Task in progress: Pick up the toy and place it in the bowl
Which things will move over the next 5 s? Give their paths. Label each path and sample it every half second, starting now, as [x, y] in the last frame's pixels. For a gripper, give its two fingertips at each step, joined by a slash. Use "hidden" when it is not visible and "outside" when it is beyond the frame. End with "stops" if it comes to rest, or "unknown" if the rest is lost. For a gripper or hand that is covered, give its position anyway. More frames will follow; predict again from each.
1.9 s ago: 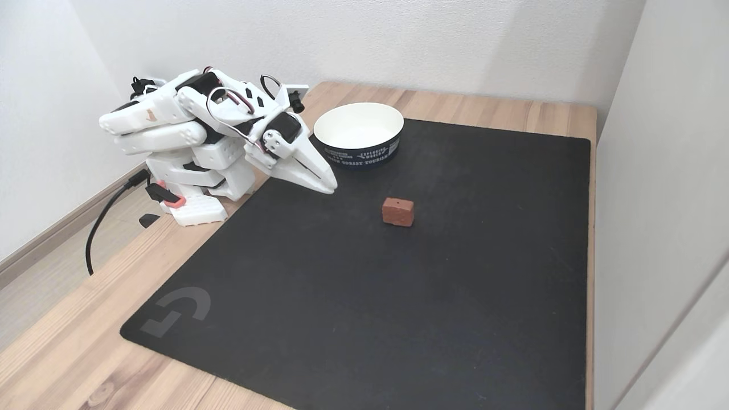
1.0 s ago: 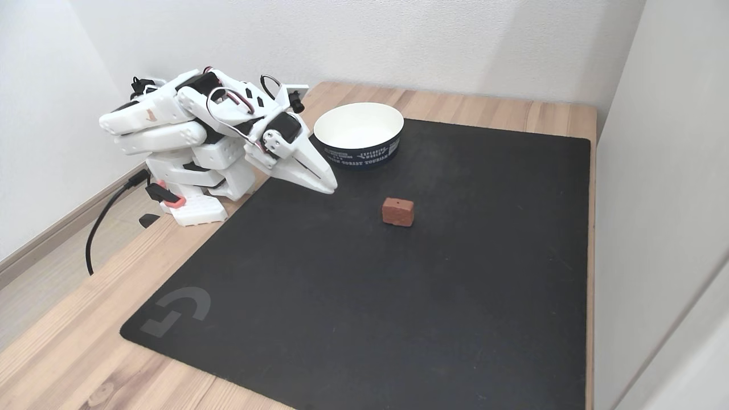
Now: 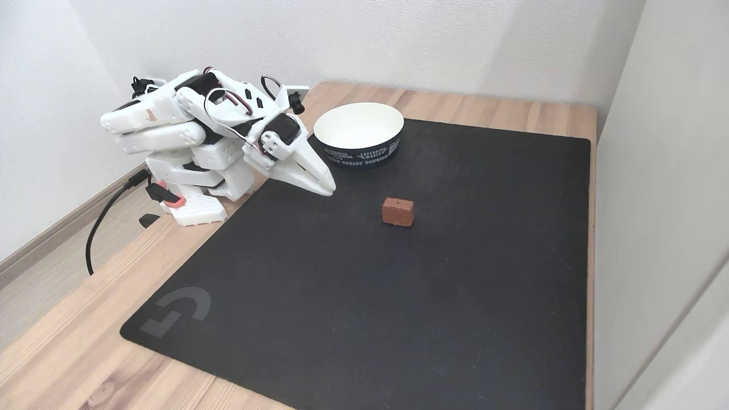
gripper: [332, 196]/[332, 196] [332, 196]/[332, 196] [327, 185]/[327, 185] [364, 168]/[364, 168] [386, 178]/[386, 178] [387, 186]/[387, 186] [390, 192]/[390, 192] [391, 190]/[391, 190] [396, 189]/[396, 189] [398, 189]/[398, 189] [389, 194]/[389, 194]

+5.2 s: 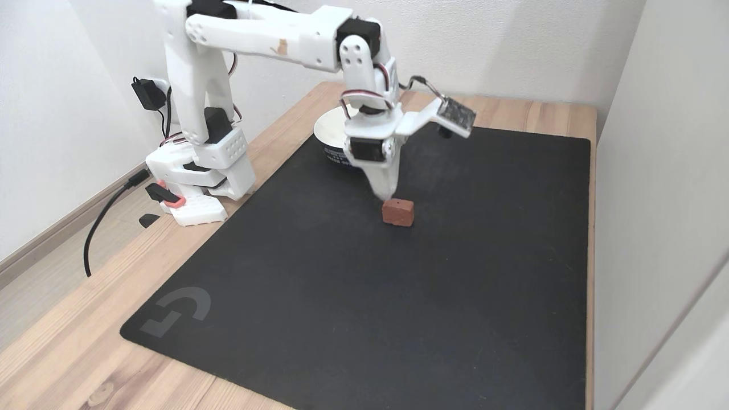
small reddish-brown toy block: [398, 212] [398, 212] [398, 212] [398, 212] [398, 213] [408, 200] [423, 87] [372, 63] [342, 89] [338, 124] [338, 140]
gripper: [390, 195]/[389, 196] [397, 194]/[388, 212] [393, 201]/[385, 218] [401, 222]/[393, 240] [402, 221]/[400, 224] [414, 206]/[413, 209] [432, 94]/[433, 96] [377, 66]/[378, 68] [343, 105]/[344, 107] [348, 107]/[353, 115] [388, 82]/[388, 83]

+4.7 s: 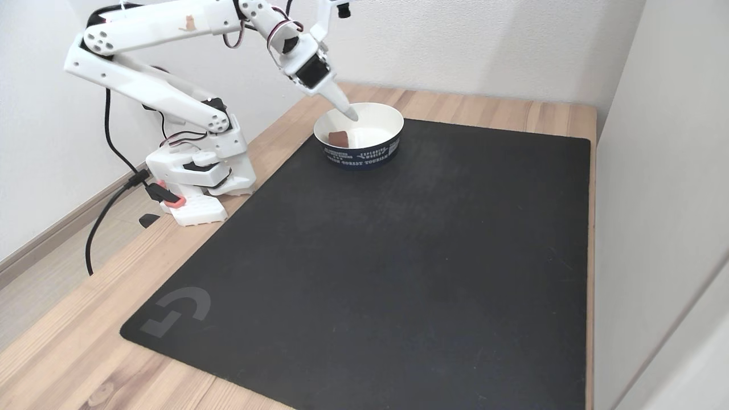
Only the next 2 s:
gripper: [350, 108]/[355, 116] [409, 76]/[409, 76] [372, 134]/[372, 133] [340, 184]/[340, 184] [337, 188]/[337, 188]

